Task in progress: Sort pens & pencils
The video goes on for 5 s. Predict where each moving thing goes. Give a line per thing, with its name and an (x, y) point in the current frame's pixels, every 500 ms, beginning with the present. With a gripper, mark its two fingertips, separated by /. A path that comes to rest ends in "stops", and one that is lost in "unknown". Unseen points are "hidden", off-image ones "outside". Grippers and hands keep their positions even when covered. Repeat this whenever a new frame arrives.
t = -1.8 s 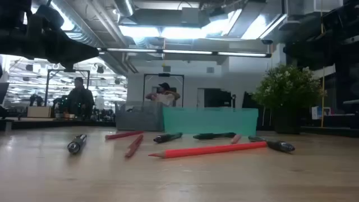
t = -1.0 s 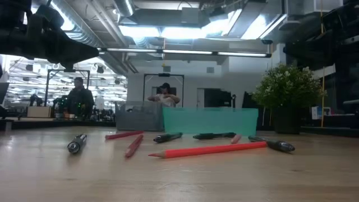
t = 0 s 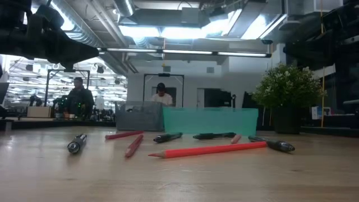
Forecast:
robot's left gripper: (98, 55)/(97, 53) (98, 55)/(97, 53) (98, 55)/(97, 53) (98, 54)/(97, 53) (99, 55)/(98, 53) (99, 48)/(99, 48) (107, 64)/(107, 64) (122, 68)/(122, 68) (142, 77)/(142, 77) (141, 89)/(141, 89) (137, 92)/(137, 92)
robot's right gripper: (286, 50)/(284, 51) (286, 50)/(284, 51) (286, 49)/(284, 50) (286, 40)/(284, 41) (283, 46)/(282, 47) (279, 56)/(278, 57) (276, 61)/(275, 62) (262, 61)/(261, 62) (220, 65)/(219, 65) (217, 67)/(216, 67) (216, 68)/(216, 68)

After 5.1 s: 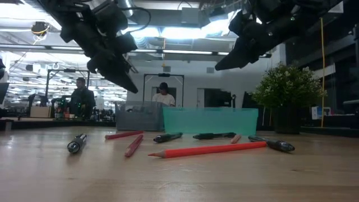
black pen: (78, 143) (78, 143) (78, 143) (78, 143) (78, 143) (78, 143) (78, 142) (80, 139) (81, 136) (88, 100) (96, 64)
robot's left gripper: (137, 92)/(137, 92) (116, 97)/(116, 97) (96, 95)/(96, 95) (90, 103)/(90, 103) (114, 102)/(106, 104) (95, 103)/(78, 106) (89, 134)/(70, 137) (83, 157)/(69, 159) (83, 146)/(80, 146) (89, 89)/(86, 89) (95, 74)/(92, 73)
robot's right gripper: (216, 68)/(216, 68) (219, 65)/(219, 66) (220, 67)/(219, 68) (222, 67)/(222, 68) (229, 60)/(228, 61) (229, 58)/(228, 60) (227, 56)/(227, 58) (233, 51)/(232, 53) (236, 50)/(235, 51) (236, 53)/(235, 54) (236, 54)/(235, 55)

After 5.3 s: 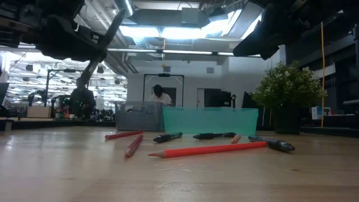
black pen: (102, 49) (100, 26) (110, 35) (116, 51) (121, 58) (131, 65) (135, 72) (148, 90) (144, 101) (140, 109) (136, 111)
robot's left gripper: (105, 53)/(103, 53) (104, 28)/(103, 27) (114, 38)/(113, 37) (117, 52)/(118, 52) (121, 60)/(122, 60) (132, 65)/(133, 65) (138, 73)/(138, 73) (150, 90)/(151, 90) (145, 102)/(146, 102) (140, 113)/(141, 113) (140, 118)/(141, 118)
robot's right gripper: (235, 53)/(234, 54) (235, 52)/(234, 54) (232, 52)/(232, 54) (232, 52)/(232, 54) (229, 55)/(229, 56) (224, 59)/(224, 60) (222, 63)/(222, 63) (219, 70)/(219, 71) (218, 73)/(218, 74) stops

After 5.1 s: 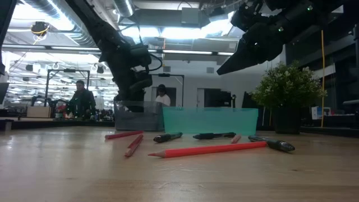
black pen: (135, 112) (137, 123) stops
robot's left gripper: (142, 117)/(143, 117) (143, 116)/(145, 115) (147, 97)/(148, 96) (147, 69)/(147, 69) (148, 57)/(148, 57) (150, 61)/(150, 61) (169, 76)/(169, 76) (175, 92)/(175, 92) (172, 100)/(172, 100) (169, 103)/(176, 101) (165, 129)/(172, 128)
robot's right gripper: (218, 73)/(218, 73) (218, 73)/(218, 74) (220, 76)/(220, 76) (222, 78)/(222, 78) (223, 74)/(222, 74) (223, 73)/(223, 73) (227, 78)/(227, 78) (237, 87)/(237, 87) (241, 88)/(240, 88) stops

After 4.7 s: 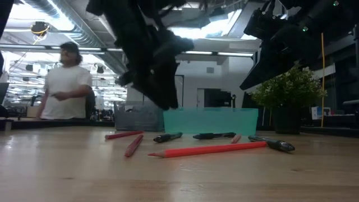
black pen: (168, 137) (168, 137) (169, 138) (165, 134) (161, 129) (157, 121) (152, 95) (147, 69) (144, 62) (143, 68) (142, 74)
dark red pencil: (135, 145) (135, 145) (135, 145) (131, 145) (127, 145) (123, 145) stops
robot's left gripper: (168, 111)/(175, 110) (165, 134)/(173, 133) (157, 152)/(165, 152) (156, 152)/(158, 153) (160, 148)/(160, 148) (155, 119)/(155, 119) (159, 74)/(159, 74) (147, 61)/(148, 60) (148, 61)/(147, 60) (148, 65)/(149, 65) (142, 77)/(143, 77)
robot's right gripper: (242, 89)/(241, 89) (242, 89)/(242, 89) (243, 90)/(242, 90) (243, 90)/(242, 90) (243, 90)/(242, 90) (244, 91)/(243, 91) (244, 91)/(244, 91) (244, 91)/(243, 91) (239, 87)/(239, 87) (234, 81)/(234, 81) (231, 80)/(231, 80)

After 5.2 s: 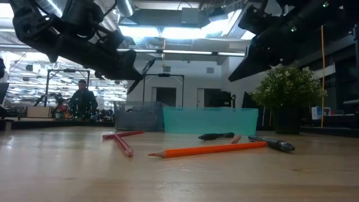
black pen: (141, 76) (143, 85) (144, 94) (145, 103) (142, 107) (140, 115) (141, 125) stops
robot's left gripper: (141, 79)/(141, 79) (146, 85)/(147, 85) (148, 90)/(149, 90) (144, 104)/(145, 104) (138, 111)/(139, 111) (139, 110)/(142, 110) (149, 91)/(151, 90) (151, 54)/(152, 52) (132, 48)/(130, 45) (122, 48)/(118, 45) (121, 47)/(117, 44)
robot's right gripper: (229, 80)/(229, 80) (227, 82)/(227, 82) (228, 82)/(228, 82) (228, 83)/(228, 83) (228, 83)/(228, 83) (228, 83)/(228, 83) (225, 79)/(225, 79) (223, 76)/(223, 76) (227, 66)/(229, 68) (247, 53)/(252, 65) (251, 89)/(257, 95)

